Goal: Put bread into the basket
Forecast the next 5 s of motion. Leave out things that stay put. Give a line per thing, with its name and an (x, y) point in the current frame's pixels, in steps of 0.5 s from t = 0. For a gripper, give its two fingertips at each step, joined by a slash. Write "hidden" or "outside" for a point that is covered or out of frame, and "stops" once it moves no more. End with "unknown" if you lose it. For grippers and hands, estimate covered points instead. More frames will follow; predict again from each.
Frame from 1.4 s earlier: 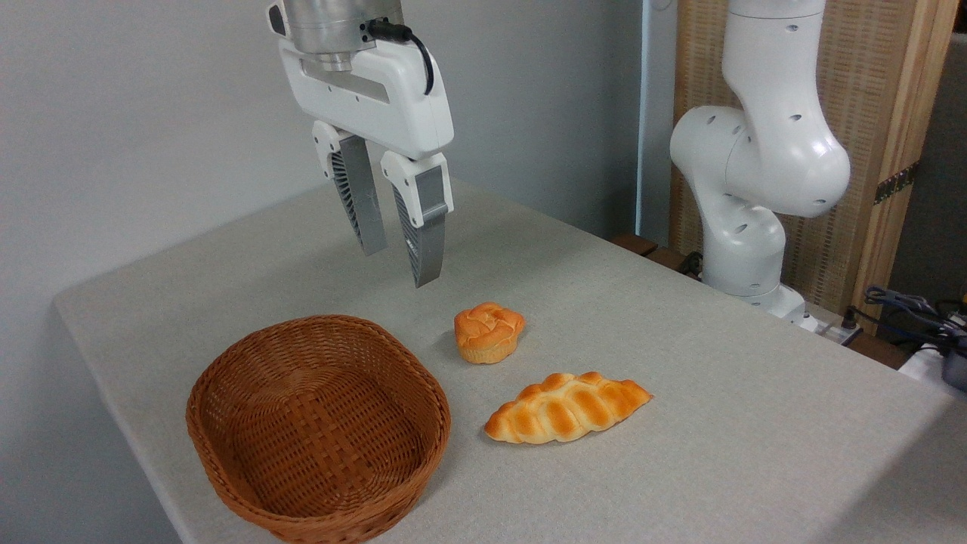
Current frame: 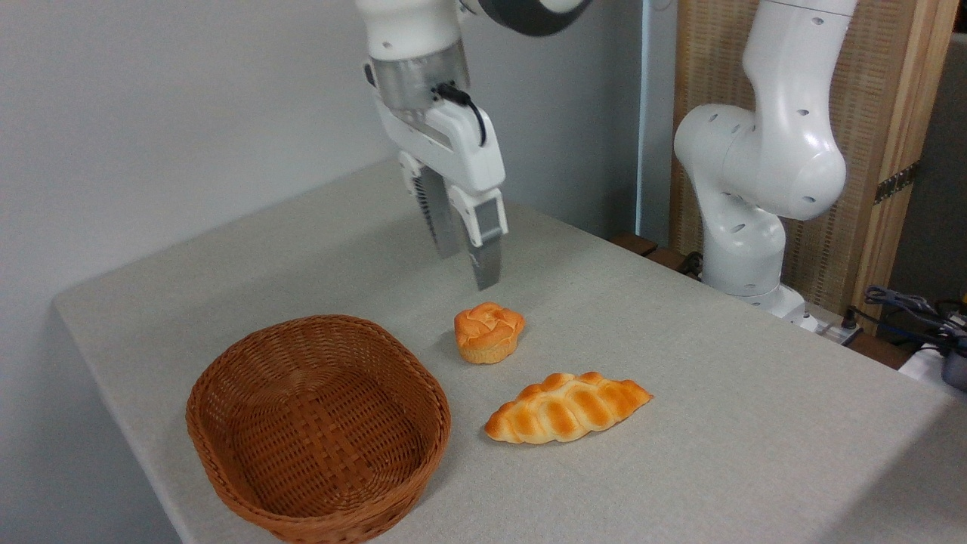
round orange bread roll: (488, 332) (488, 332) (489, 332) (491, 331) (496, 332) (454, 302) (355, 301) (300, 328) (297, 351) (302, 375) (307, 399)
robot gripper: (449, 255)/(488, 286) (468, 301)/(500, 334) (479, 317)/(511, 349) (482, 323)/(511, 355) (488, 328)/(509, 345) (445, 296)/(462, 309) (347, 293)/(363, 308) (294, 318)/(309, 335) (301, 303)/(324, 325) (323, 263)/(357, 292) (345, 224)/(390, 260)

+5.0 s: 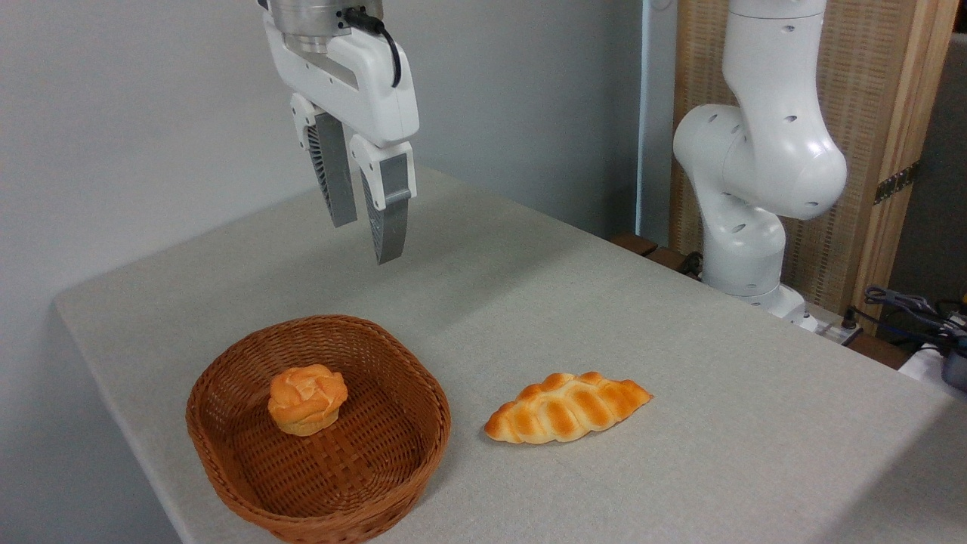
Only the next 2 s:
robot gripper: (345, 224)/(390, 260) (349, 239)/(393, 274) (356, 247)/(401, 280) (364, 247)/(411, 278) (366, 246)/(414, 278)

